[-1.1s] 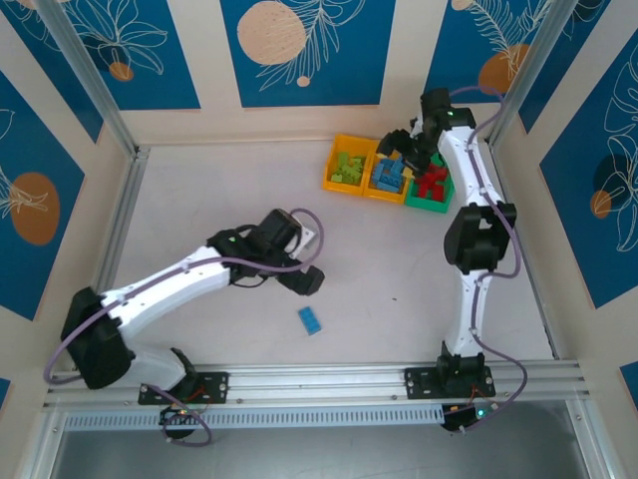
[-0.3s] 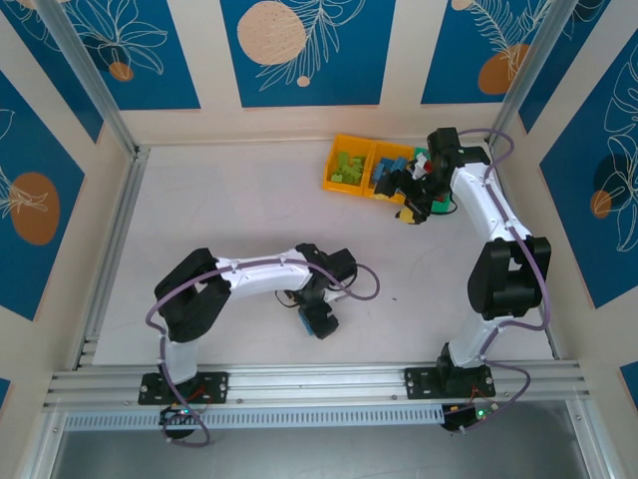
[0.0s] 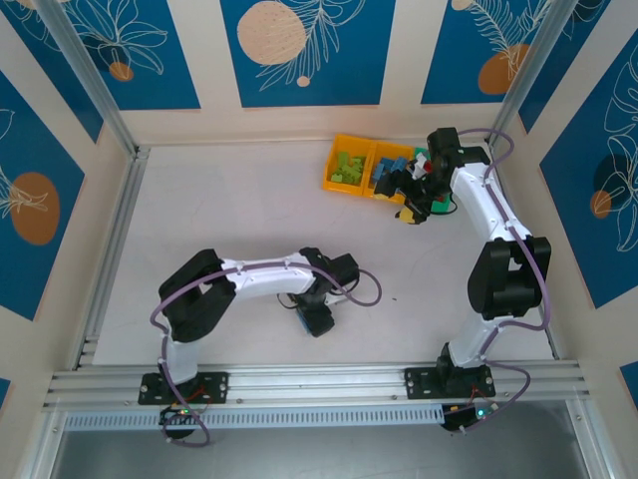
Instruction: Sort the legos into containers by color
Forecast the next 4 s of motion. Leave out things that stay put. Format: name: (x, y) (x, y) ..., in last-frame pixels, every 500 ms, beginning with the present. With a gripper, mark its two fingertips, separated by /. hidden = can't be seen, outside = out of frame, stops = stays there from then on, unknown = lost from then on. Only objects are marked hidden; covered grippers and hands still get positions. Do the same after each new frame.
blue lego brick: (308, 318) hidden hidden hidden (381, 181) stops
robot's left gripper: (302, 307)/(316, 329) (313, 295)/(325, 314) (379, 177)/(397, 187) (383, 159)/(400, 165) (370, 138)/(400, 146) (319, 153)/(353, 167) (219, 225)/(258, 231) (191, 237)/(227, 241) (196, 232)/(229, 236)
robot's right gripper: (376, 198)/(397, 215) (376, 191)/(396, 209) (425, 171)/(438, 200) (425, 194)/(437, 222) (427, 198)/(440, 226) (418, 218)/(442, 235) (399, 231)/(431, 232) (404, 225)/(436, 225) (403, 224)/(434, 224)

